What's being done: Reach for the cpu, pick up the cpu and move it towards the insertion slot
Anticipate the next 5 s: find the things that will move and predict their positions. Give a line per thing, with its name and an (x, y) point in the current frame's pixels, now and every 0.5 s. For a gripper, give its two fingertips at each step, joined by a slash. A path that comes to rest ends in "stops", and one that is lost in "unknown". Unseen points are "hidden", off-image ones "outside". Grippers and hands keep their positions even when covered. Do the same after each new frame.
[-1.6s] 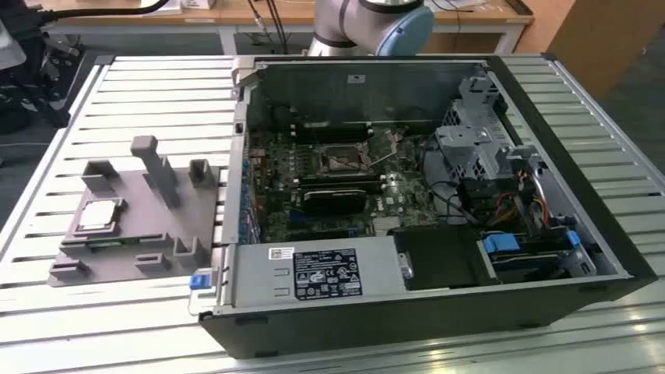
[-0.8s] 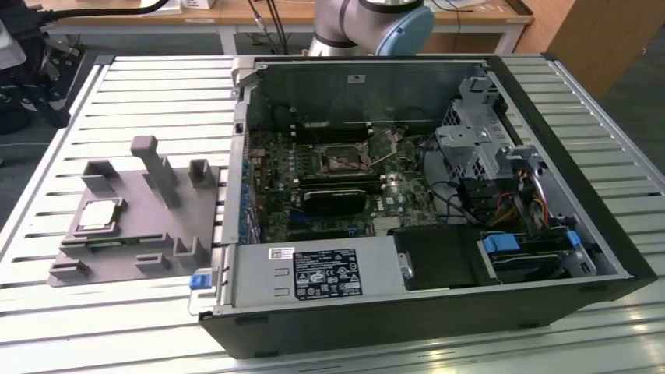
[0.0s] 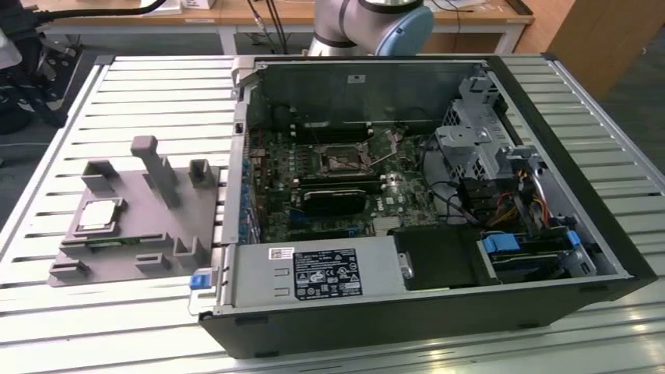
gripper: (60, 123)/(60, 123) (48, 126)/(48, 126) (44, 131)/(43, 131) (48, 136)/(45, 137) (60, 142)/(40, 142) (70, 146)/(35, 147) (80, 149)/(30, 152) (84, 154)/(32, 157) (86, 161)/(34, 163) (88, 168)/(36, 170) (91, 172)/(35, 175)

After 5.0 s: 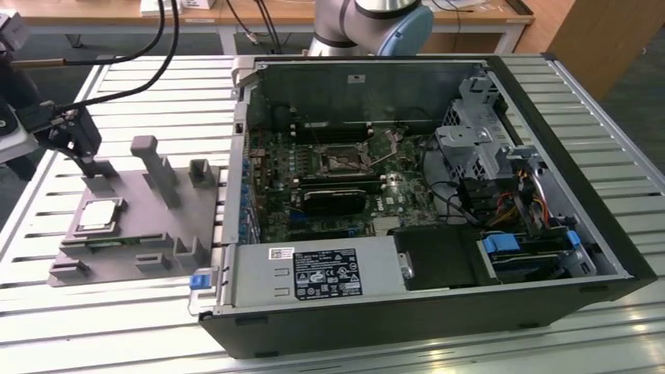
gripper: (91, 172)/(35, 175) (94, 177)/(39, 180) (97, 181)/(43, 184) (100, 186)/(47, 190) (103, 190)/(51, 194) (106, 194)/(54, 198) (109, 197)/(58, 201) (112, 201)/(62, 205) (114, 204)/(64, 208) stops

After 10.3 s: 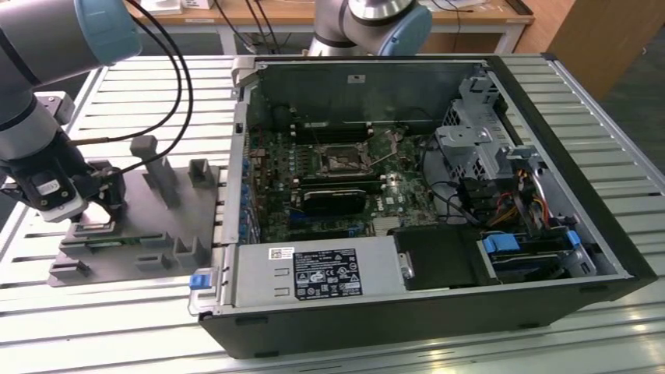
silver square CPU: (98, 214) (97, 213) (95, 212) (94, 210) (91, 208) (88, 206) (86, 204) (85, 202) (84, 202) stops
gripper: (116, 214)/(81, 217) (114, 215)/(83, 217) (114, 215)/(83, 217) (112, 212)/(81, 214) (109, 208)/(77, 211) (107, 206)/(75, 208) (106, 205)/(74, 207) (105, 204)/(73, 206) stops

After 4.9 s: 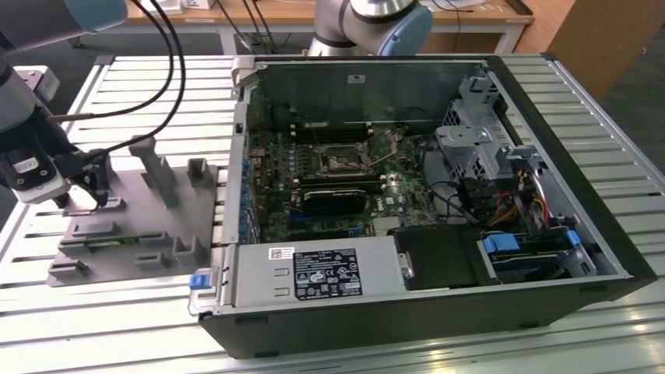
silver square CPU: (82, 198) (80, 197) (78, 195) (76, 194) (74, 192) (73, 190) (71, 189) (70, 187) stops
gripper: (103, 201)/(70, 203) (101, 199)/(68, 202) (100, 197)/(67, 200) (98, 195)/(65, 197) (96, 193)/(62, 195) (95, 191)/(60, 193) (94, 189)/(59, 192) (92, 188)/(58, 190) stops

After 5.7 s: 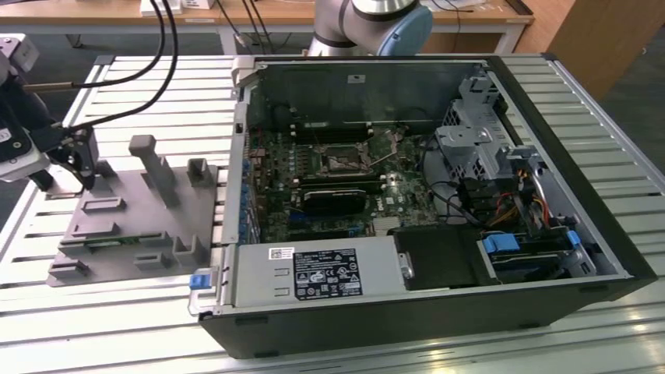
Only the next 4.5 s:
silver square CPU: (65, 182) (64, 180) (62, 179) (60, 177) (58, 174) (57, 172) (56, 171) stops
gripper: (89, 184)/(54, 186) (87, 182)/(52, 184) (85, 179)/(49, 181) (84, 178)/(48, 180) (82, 175)/(46, 177) (81, 174)/(44, 176) (80, 173)/(43, 175) (79, 171)/(42, 173) stops

